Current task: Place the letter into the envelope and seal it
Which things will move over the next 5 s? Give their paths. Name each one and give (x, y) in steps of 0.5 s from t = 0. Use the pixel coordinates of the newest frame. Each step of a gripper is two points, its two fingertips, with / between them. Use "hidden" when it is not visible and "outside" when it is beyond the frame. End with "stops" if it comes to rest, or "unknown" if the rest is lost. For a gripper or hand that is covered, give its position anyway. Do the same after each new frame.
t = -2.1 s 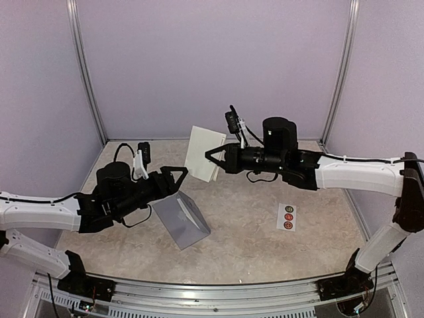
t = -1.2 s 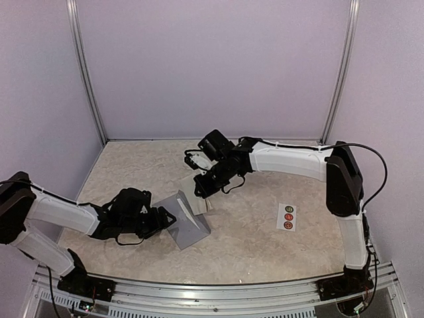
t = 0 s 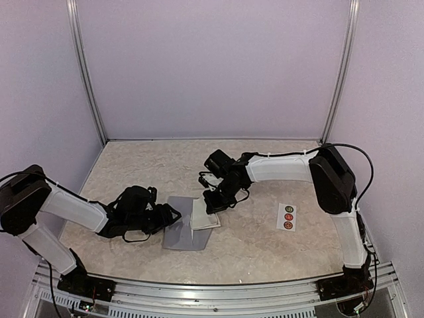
folded cream letter: (206, 213) (210, 212) (211, 210) (215, 214) (213, 212) (210, 214) (206, 207) (206, 201) (205, 198) (203, 192) (199, 186)
grey envelope: (187, 224) (190, 224) (191, 223) (192, 226) (188, 224) (184, 220) (180, 211) (179, 203) (180, 201) (184, 197) (189, 192)
robot's left gripper: (168, 222)/(180, 215) (170, 223)/(179, 218) (174, 223)/(181, 219) (176, 225)/(176, 225) (176, 217)/(176, 217) (175, 213)/(175, 213) (170, 205)/(170, 205) (165, 201)/(165, 201) (164, 200)/(164, 200) (165, 195)/(165, 195) (177, 192)/(177, 192)
robot's right gripper: (209, 211)/(209, 211) (214, 204)/(214, 204) (213, 208)/(214, 208) (219, 213)/(219, 213) (216, 211)/(216, 211) (211, 217)/(212, 217) (207, 206)/(208, 206) (208, 200)/(208, 200) (209, 197)/(209, 198) (208, 193)/(208, 193) (201, 186)/(201, 186)

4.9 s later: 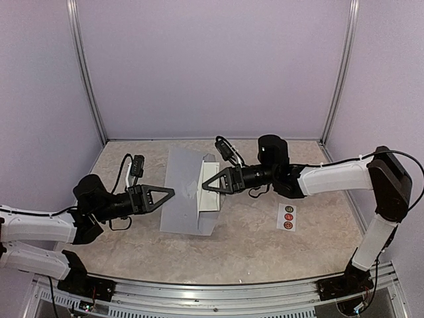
folded cream letter: (201, 187) (195, 185) (195, 183) (194, 184) (190, 189) (187, 191) (187, 191) (187, 191) (188, 193) (188, 202) (195, 219)
grey envelope: (189, 192) (187, 191) (187, 190) (188, 191) (191, 197) (191, 199) (191, 199) (192, 199) (193, 201) (193, 209) (200, 224)
robot's left gripper: (173, 192)/(173, 191) (179, 193)/(179, 193) (178, 189)/(178, 189) (183, 188)/(184, 188) (190, 194)/(190, 194) (189, 191)/(189, 191) (189, 191)/(189, 191) (190, 191)/(190, 191) (191, 192)/(191, 192) (193, 202)/(194, 202) (186, 217)/(196, 213)
robot's right gripper: (203, 187)/(203, 187) (203, 187)/(205, 188) (208, 192)/(209, 192) (209, 197)/(209, 197) (200, 206)/(200, 206) (206, 201)/(207, 200) (205, 199)/(206, 198) (203, 198)/(203, 198) (201, 200)/(202, 200) (244, 175)/(261, 176) (272, 207)/(294, 207)

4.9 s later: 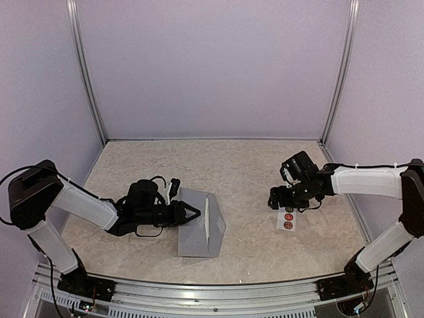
white sheet of seal stickers: (286, 217) (277, 216) (255, 224) (252, 226) (252, 225) (252, 223) (250, 217) (248, 209) (245, 203) (242, 204) (239, 205)
robot's left gripper: (194, 215)/(199, 213) (166, 204)/(182, 199) (191, 198)/(208, 193) (231, 209)/(242, 207) (241, 223)/(247, 223) (243, 224)/(247, 224) (242, 223)/(246, 222) (226, 219)/(236, 218) (234, 198)/(243, 198) (239, 202)/(239, 202) (239, 201)/(240, 201)
robot's right gripper: (269, 203)/(291, 203) (271, 213)/(292, 212) (242, 222)/(262, 223) (260, 207)/(273, 210) (257, 214)/(268, 217) (254, 213)/(263, 216) (255, 219)/(259, 220) (255, 212)/(255, 212) (249, 195)/(249, 195) (250, 189)/(251, 190) (252, 193)/(247, 193)

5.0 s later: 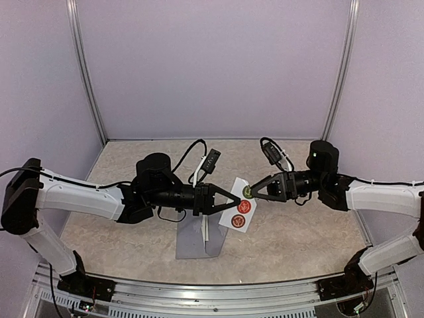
white sheet of seal stickers: (239, 205) (234, 207) (232, 213) (233, 216) (234, 214) (241, 208) (244, 203) (248, 198) (258, 202) (255, 204) (252, 209)
robot's left gripper: (239, 201)/(240, 201) (236, 203)/(236, 203) (232, 210)/(232, 210) (234, 213)/(234, 213) (234, 210)/(234, 210) (221, 194)/(228, 199) (225, 182)/(235, 185) (237, 197)/(245, 197) (244, 192)/(246, 191) (244, 196)/(244, 196) (241, 200)/(241, 200)
robot's right gripper: (252, 193)/(247, 193) (254, 191)/(251, 191) (258, 187)/(253, 185) (250, 200)/(246, 199) (252, 197)/(251, 197) (250, 191)/(250, 191) (248, 184)/(248, 184) (248, 183)/(248, 183) (246, 187)/(246, 187) (246, 190)/(246, 190) (249, 200)/(247, 199)

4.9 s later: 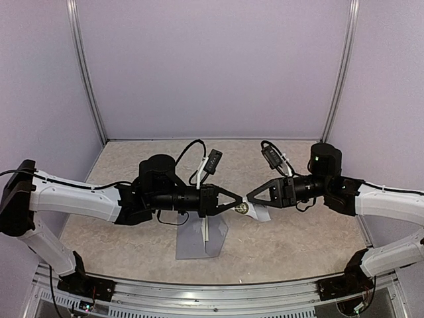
robot's left gripper: (241, 200)/(241, 200) (241, 200)/(241, 200) (239, 195)/(242, 197) (235, 201)/(239, 203) (238, 199)/(238, 199) (239, 198)/(239, 198) (240, 197)/(240, 197) (241, 198)/(241, 199) (237, 194)/(241, 197) (242, 200)/(242, 200) (243, 211)/(243, 211)
robot's right gripper: (248, 199)/(247, 198) (248, 204)/(247, 204) (248, 203)/(248, 203) (247, 201)/(247, 201) (249, 201)/(248, 201) (250, 203)/(250, 203) (249, 206)/(249, 206) (249, 207)/(249, 207) (252, 196)/(252, 195) (252, 199)/(251, 199) (252, 209)/(252, 209)

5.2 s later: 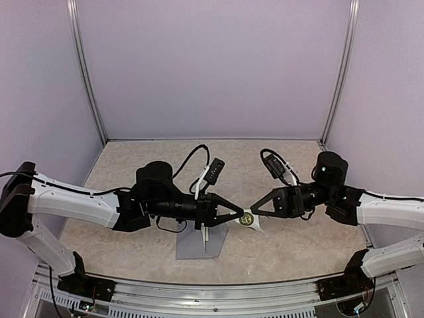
white sheet of seal stickers: (249, 220) (251, 221) (253, 223) (250, 223) (248, 223) (242, 228) (240, 216) (238, 217) (237, 219) stops
robot's left gripper: (242, 212)/(242, 212) (242, 211)/(242, 211) (243, 211)/(243, 211) (242, 211)/(242, 211) (242, 210)/(242, 210) (232, 205)/(241, 214) (228, 210)/(233, 218) (234, 212)/(237, 218) (237, 214)/(237, 215) stops
robot's right gripper: (252, 211)/(252, 211) (250, 213)/(250, 213) (247, 217)/(247, 217) (248, 216)/(244, 216) (243, 218)/(241, 218) (239, 217)/(239, 217) (241, 206)/(241, 206) (243, 205)/(243, 205) (243, 205)/(243, 205) (241, 208)/(241, 208) (239, 209)/(239, 209)

